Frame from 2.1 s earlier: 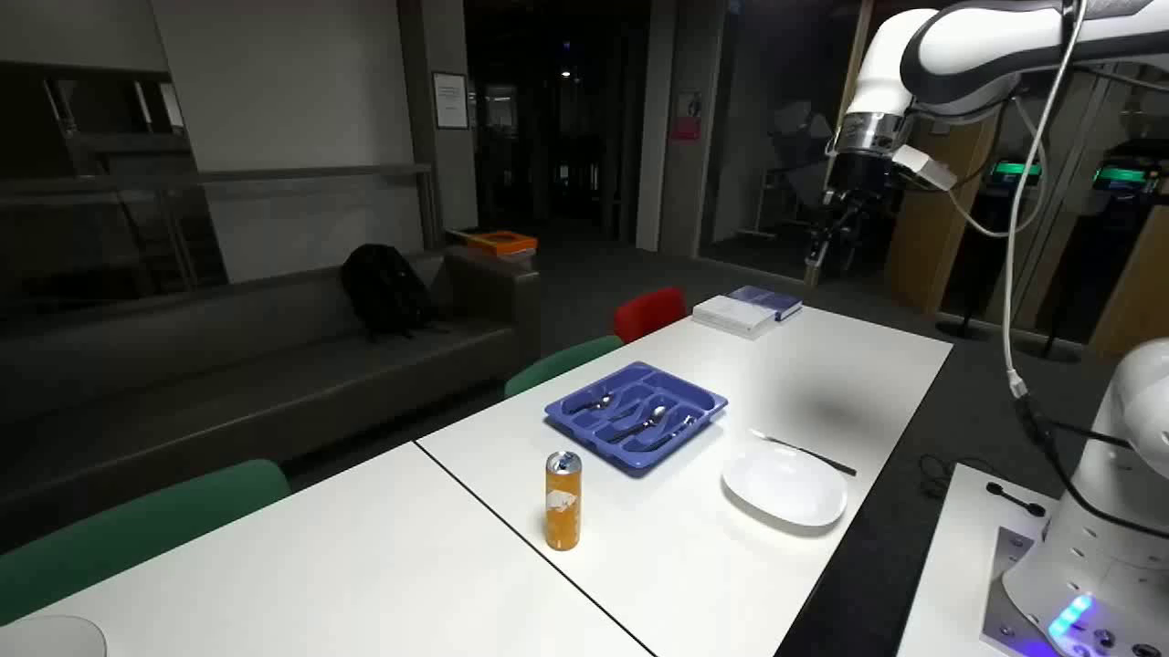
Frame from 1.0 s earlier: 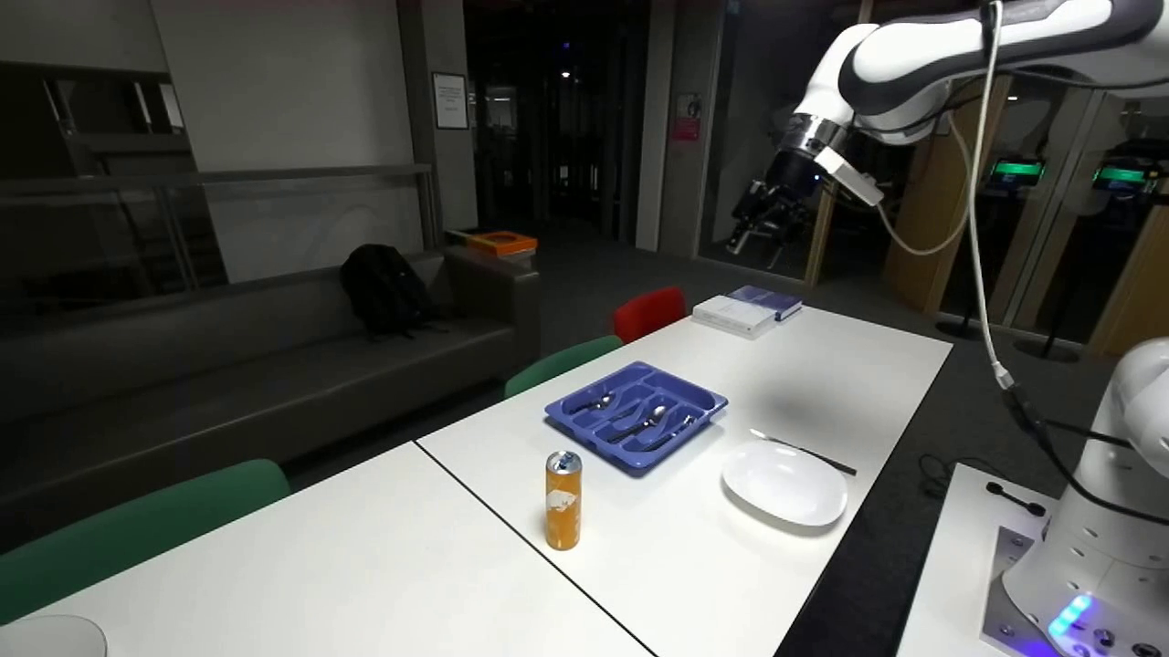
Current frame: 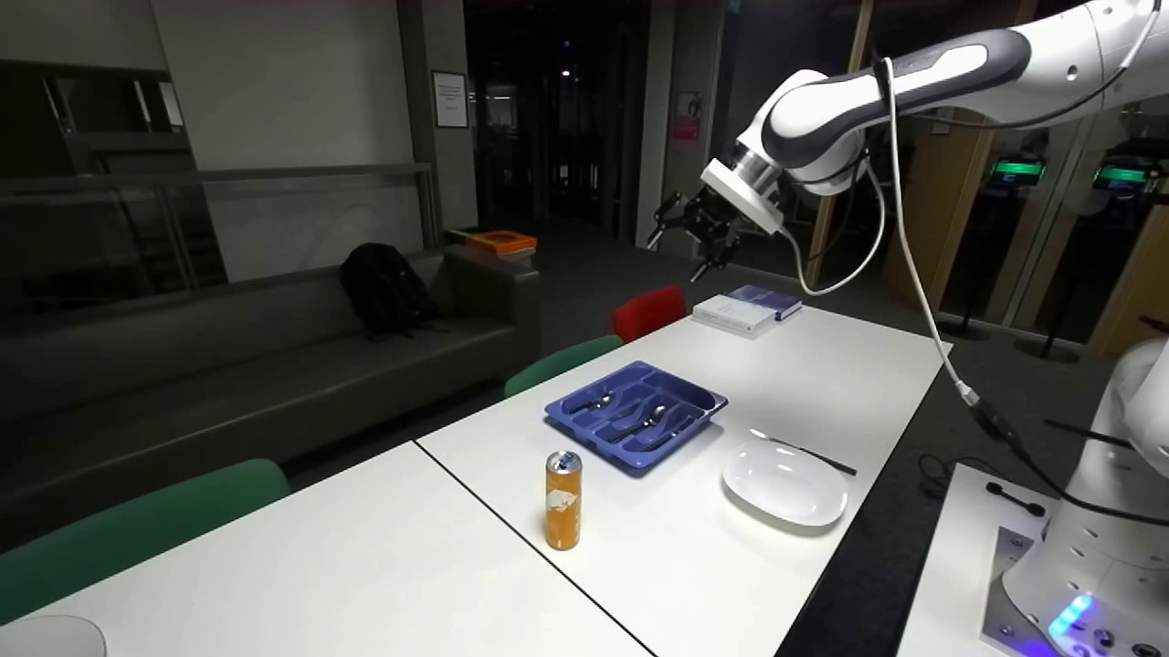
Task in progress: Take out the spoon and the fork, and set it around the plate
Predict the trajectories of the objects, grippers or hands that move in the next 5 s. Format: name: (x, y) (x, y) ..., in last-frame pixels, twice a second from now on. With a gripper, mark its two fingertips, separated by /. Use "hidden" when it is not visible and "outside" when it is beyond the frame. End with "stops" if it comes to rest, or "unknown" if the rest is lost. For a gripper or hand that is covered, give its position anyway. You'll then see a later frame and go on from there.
gripper: (688, 278)/(650, 249) (685, 281)/(647, 249) (666, 322)/(628, 298) (648, 353)/(612, 333) (647, 372)/(613, 353) (649, 371)/(616, 352) (661, 388)/(631, 370) (653, 410)/(622, 393) (651, 422)/(621, 406) (651, 427)/(622, 411) (649, 436)/(619, 420)

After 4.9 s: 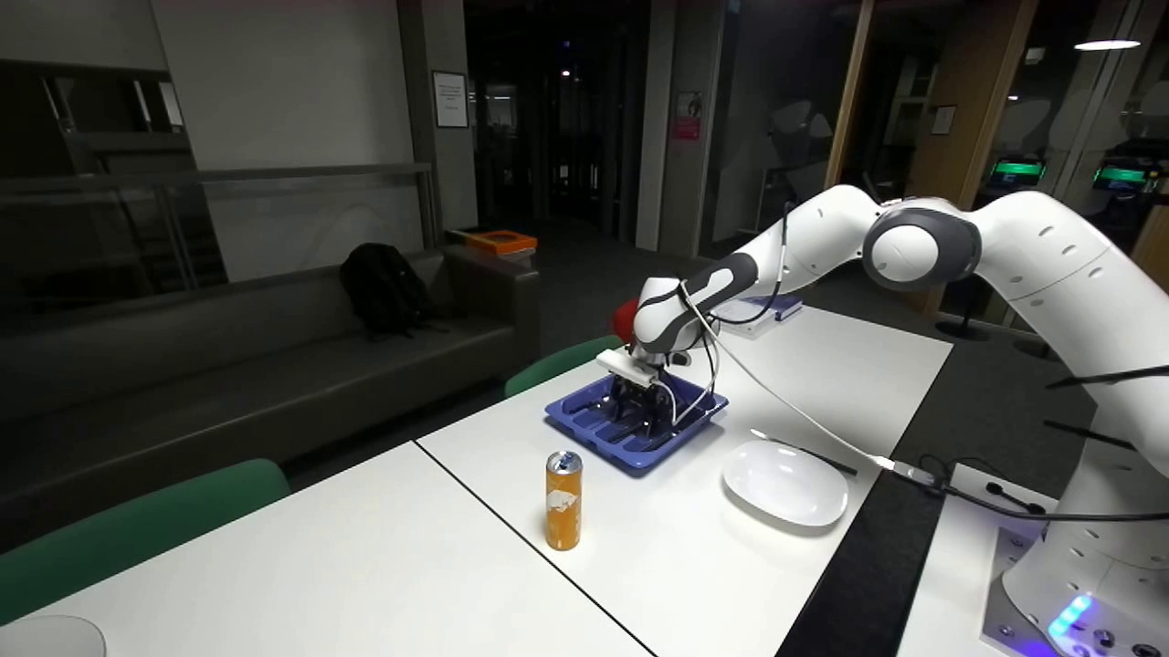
metal spoon: (637, 427) (637, 427) (637, 425) (638, 423) (643, 414) (669, 403) (697, 416) (703, 421) (703, 422) (701, 426) (702, 432)
gripper: (649, 435)/(620, 419) (645, 437)/(622, 424) (636, 431)/(631, 428) (636, 430)/(632, 428) (639, 410)/(635, 408) (672, 402)/(667, 399) (706, 425)/(700, 423) (705, 425)/(699, 423) (704, 427)/(698, 425) (699, 426)/(694, 424) (705, 434)/(700, 431)

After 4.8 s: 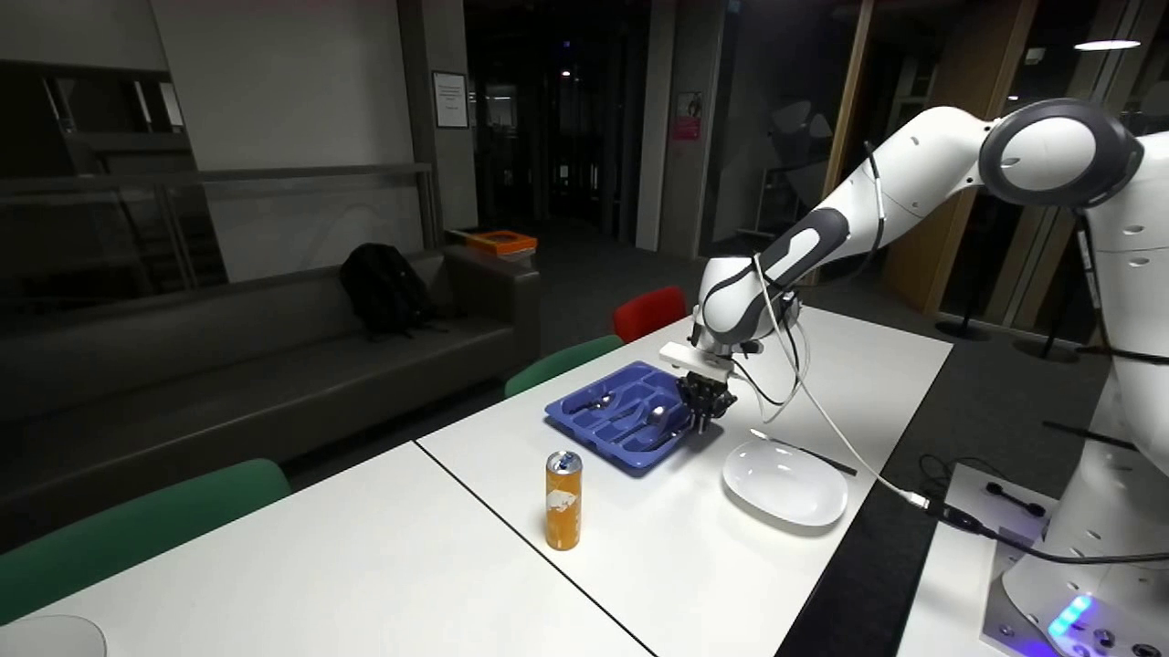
metal spoon: (700, 429) (705, 436) (705, 442) (705, 446) stops
gripper: (700, 431)/(695, 428) (712, 436)/(707, 433) (712, 442)/(707, 440) (710, 449)/(705, 447) (711, 452)/(706, 450) (713, 457)/(707, 455) (711, 459)/(706, 457) (718, 460)/(700, 453) (742, 447)/(705, 430) (746, 425)/(708, 406) (739, 394)/(701, 375)

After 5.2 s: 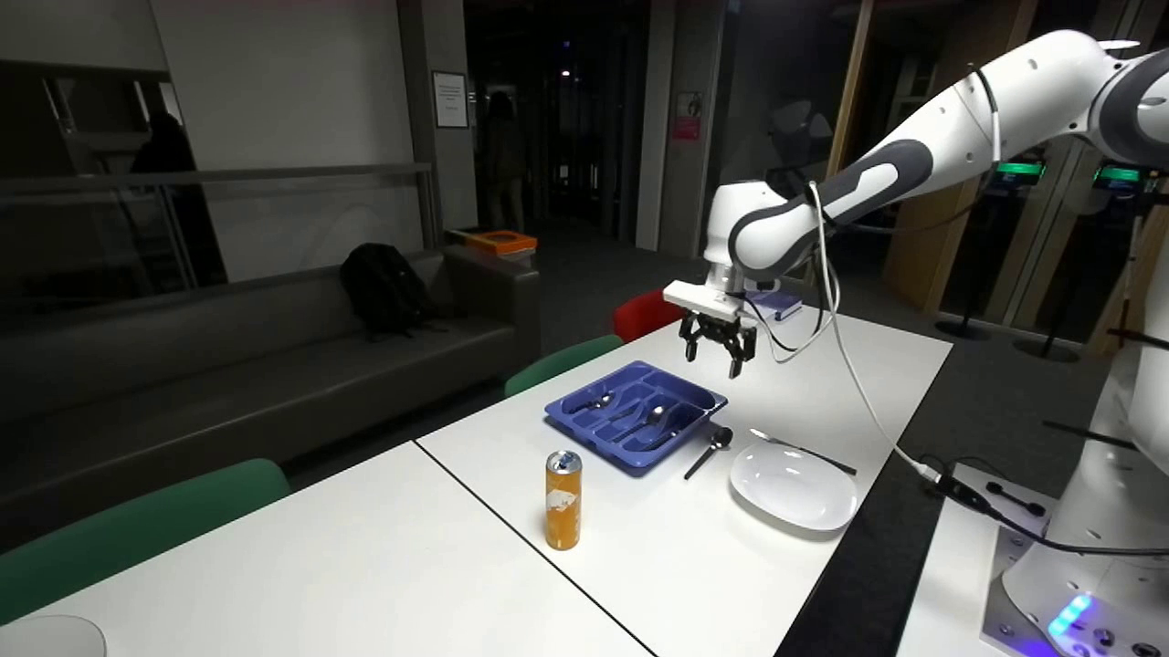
gripper: (731, 378)/(693, 362) (696, 362)/(658, 350) (677, 380)/(640, 372) (667, 375)/(632, 368) (667, 378)/(632, 371) (670, 392)/(635, 384) (670, 406)/(651, 402) (667, 404)/(667, 404) (683, 408)/(668, 406) (706, 406)/(674, 405) (706, 406)/(673, 404)

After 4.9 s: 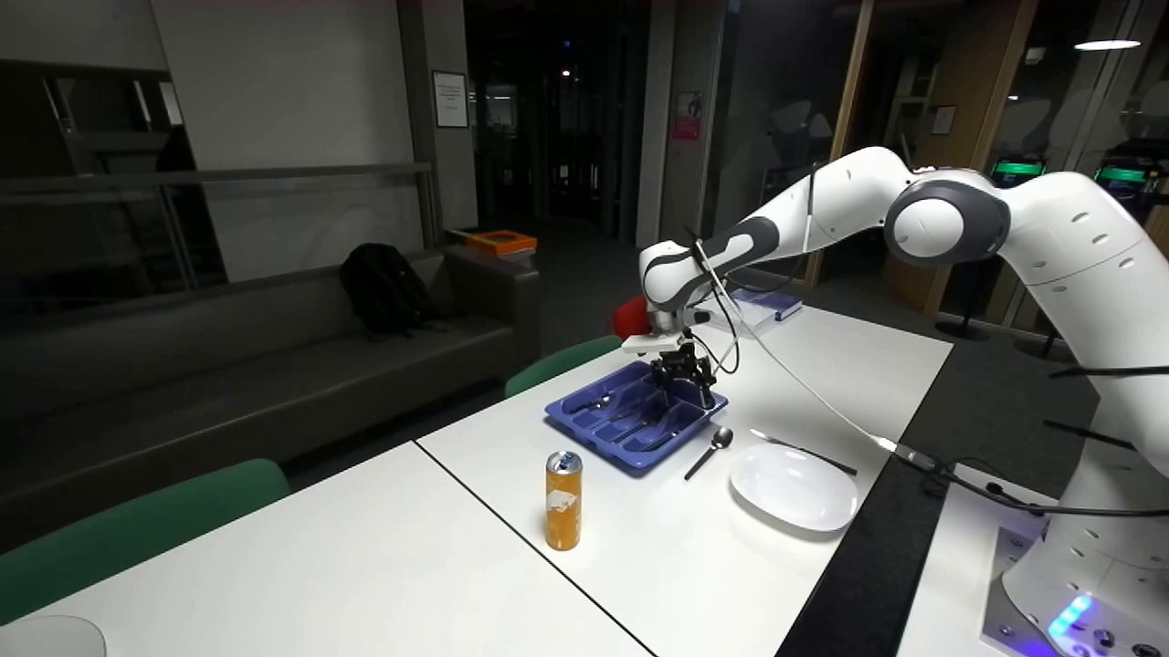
gripper: (706, 406)/(673, 405) (706, 406)/(673, 404) (701, 408)/(669, 405) (685, 410)/(653, 404) (677, 426)/(645, 419) (675, 435)/(646, 428) (666, 439)/(655, 437) (673, 443)/(652, 438) (667, 444)/(657, 441) (663, 443)/(658, 442) (653, 430)/(649, 428)

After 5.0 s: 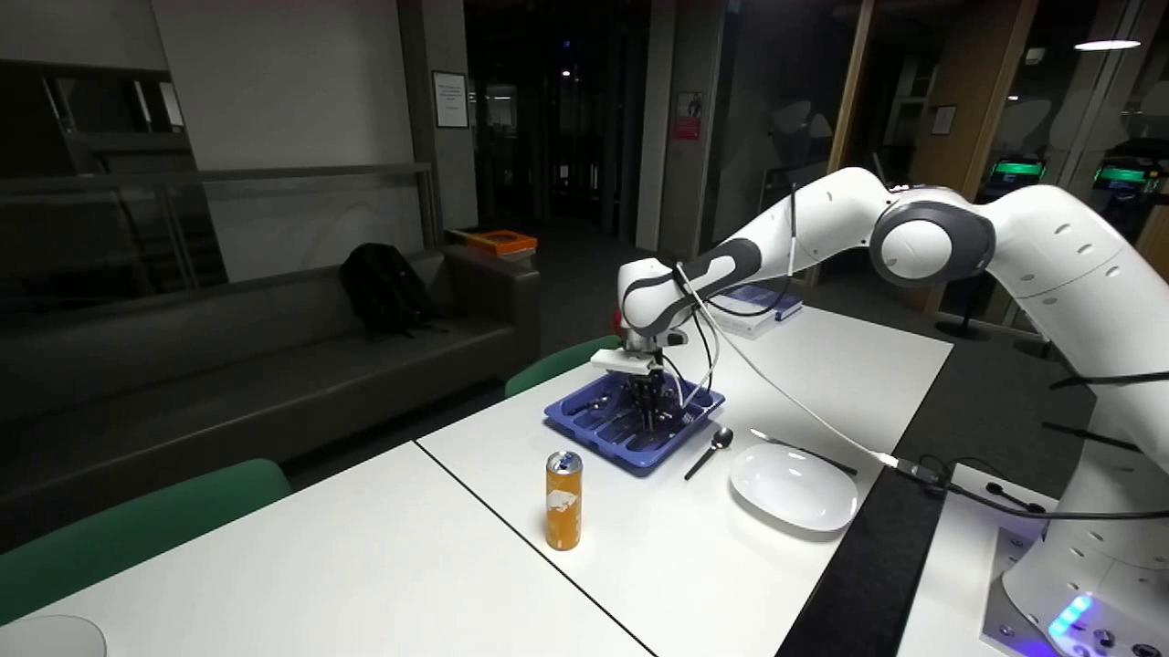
metal fork: (658, 427) (656, 412) (689, 407) (723, 419) (745, 440) (747, 440) (749, 440) (750, 445) (741, 465) (734, 494) (731, 515)
gripper: (653, 430)/(649, 428) (652, 407)/(647, 406) (692, 406)/(687, 405) (728, 415)/(721, 415) (746, 433)/(740, 435) (748, 433)/(742, 435) (750, 434)/(744, 436) (748, 437)/(743, 441) (739, 455)/(735, 459) (730, 490)/(725, 495) (734, 519)/(729, 524)

